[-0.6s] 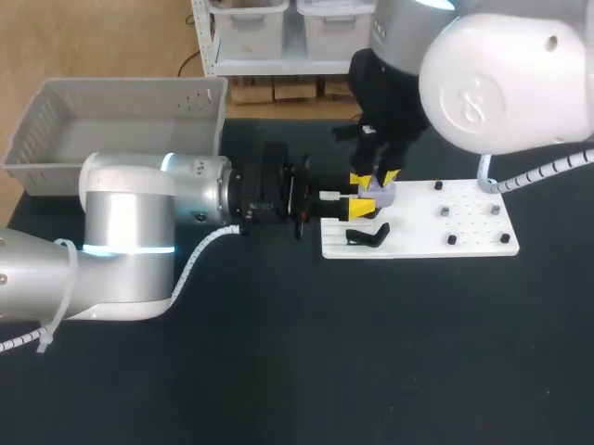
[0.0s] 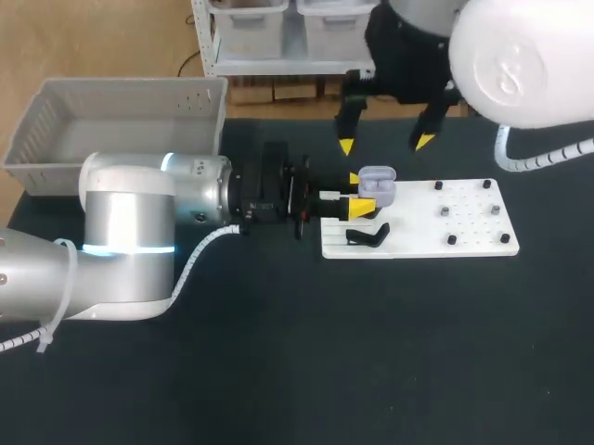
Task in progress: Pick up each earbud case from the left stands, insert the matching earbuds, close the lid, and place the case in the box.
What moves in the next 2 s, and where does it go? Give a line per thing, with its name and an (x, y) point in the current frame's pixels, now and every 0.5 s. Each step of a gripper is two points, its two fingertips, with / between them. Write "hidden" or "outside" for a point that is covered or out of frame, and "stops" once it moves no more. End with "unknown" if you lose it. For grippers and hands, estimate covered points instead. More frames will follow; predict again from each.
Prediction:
lavender earbud case: (377, 188) (377, 188) (377, 188) (372, 189) (366, 183)
robot's left gripper: (374, 189)/(374, 202) (374, 189)/(374, 202) (374, 189)/(374, 202) (374, 189)/(374, 202) (339, 165)/(341, 177)
robot's right gripper: (350, 152)/(411, 148) (378, 145)/(440, 147) (385, 170)/(447, 171) (379, 155)/(442, 155) (393, 149)/(460, 151)

